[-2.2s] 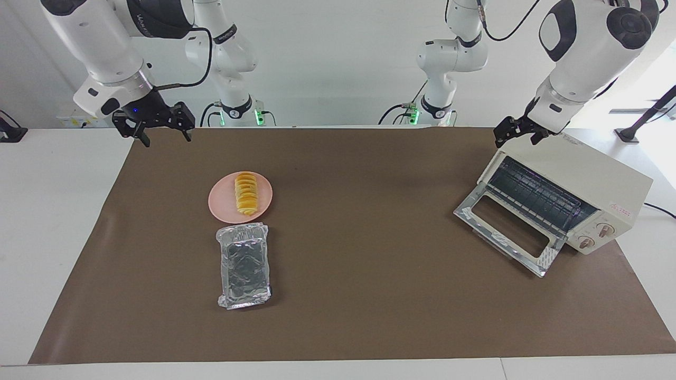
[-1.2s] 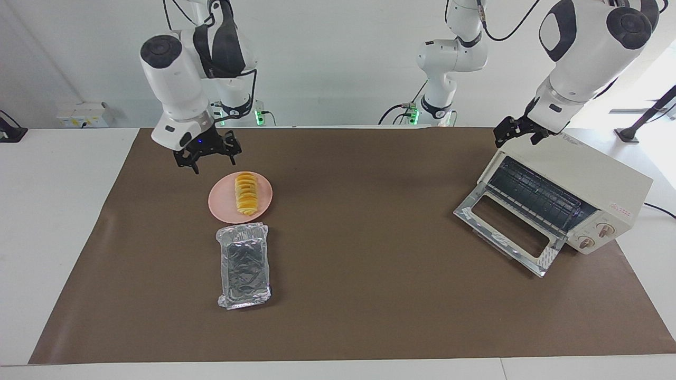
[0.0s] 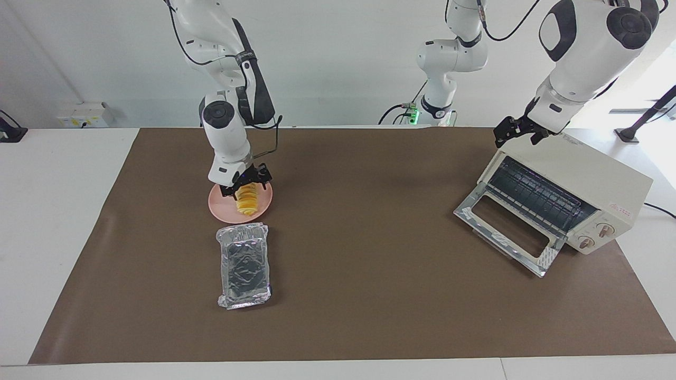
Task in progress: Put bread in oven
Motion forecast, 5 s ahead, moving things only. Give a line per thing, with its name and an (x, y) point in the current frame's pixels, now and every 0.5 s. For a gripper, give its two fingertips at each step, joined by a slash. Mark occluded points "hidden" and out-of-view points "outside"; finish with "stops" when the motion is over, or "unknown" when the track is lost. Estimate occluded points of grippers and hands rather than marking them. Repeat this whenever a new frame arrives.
yellow bread loaf: (246, 193) (248, 194) (248, 193) (243, 190) (241, 225) (245, 252) (250, 265) (249, 265) (249, 265) (247, 264) (257, 245)
aluminium foil tray: (244, 266) (244, 266) (244, 266) (244, 266) (244, 266) (244, 266) (244, 266) (243, 266) (243, 266) (242, 265) (253, 246)
robot's right gripper: (236, 199)/(262, 189) (241, 202)/(262, 193) (248, 200)/(253, 198) (236, 194)/(240, 193) (233, 233)/(238, 231) (245, 275)/(249, 273) (242, 276)/(255, 271) (211, 272)/(240, 261) (200, 280)/(226, 271) (212, 275)/(220, 272) (227, 260)/(227, 260)

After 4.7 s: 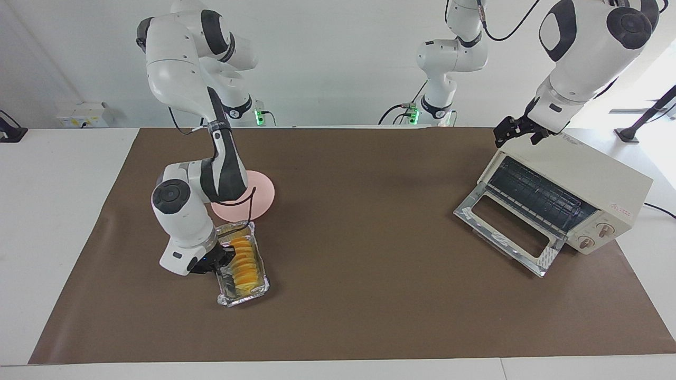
yellow bread loaf: (243, 262) (263, 238) (339, 218) (371, 212) (368, 215) stops
aluminium foil tray: (240, 264) (258, 238) (338, 217) (371, 211) (366, 213) stops
robot's left gripper: (500, 145)/(533, 142) (500, 145)/(533, 142) (500, 145)/(533, 142) (500, 145)/(533, 142) (500, 145)/(533, 142) (500, 145)/(533, 142) (500, 145)/(533, 142) (498, 145)/(531, 141) (494, 144)/(528, 141) (490, 145)/(524, 143) (420, 171)/(453, 170)
robot's right gripper: (217, 273)/(218, 273) (236, 249)/(236, 249) (328, 218)/(329, 217) (350, 221)/(350, 221) (344, 219)/(349, 218) (316, 209)/(343, 209) (244, 210)/(278, 205) (191, 190)/(227, 180) (170, 150)/(207, 141) (162, 148)/(200, 140) (161, 147)/(199, 141)

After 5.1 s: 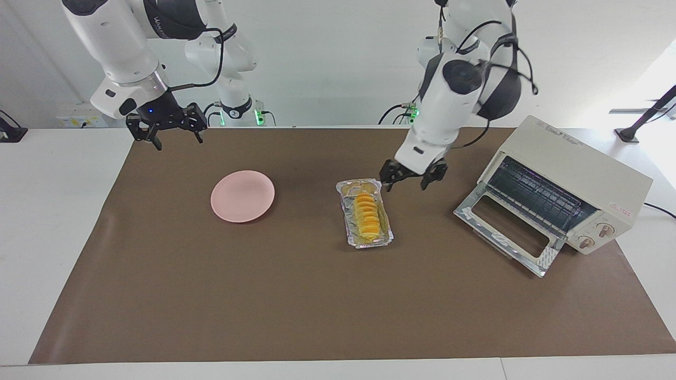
yellow bread loaf: (367, 215) (367, 215) (367, 215) (367, 215) (378, 215) (439, 215) (505, 208) (524, 204) (531, 198) (534, 194) (534, 193)
aluminium foil tray: (364, 213) (364, 213) (364, 213) (365, 213) (377, 214) (439, 213) (505, 208) (525, 204) (533, 198) stops
robot's left gripper: (390, 190)/(422, 188) (333, 223)/(362, 223) (331, 220)/(354, 218) (339, 216)/(348, 215) (348, 215)/(349, 215) (425, 222)/(426, 222) (498, 220)/(498, 220) (509, 218)/(509, 217) (522, 209)/(522, 209) (523, 203)/(523, 203) (523, 206)/(528, 201)

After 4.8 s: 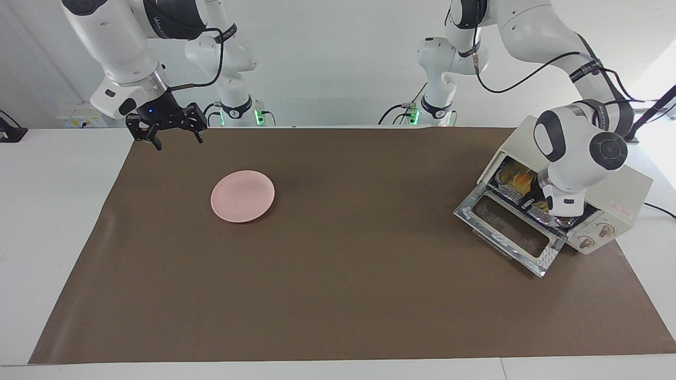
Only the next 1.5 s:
robot's left gripper: (524, 203)/(524, 203) (520, 213)/(535, 199) (522, 203)/(549, 188) (517, 145)/(549, 139)

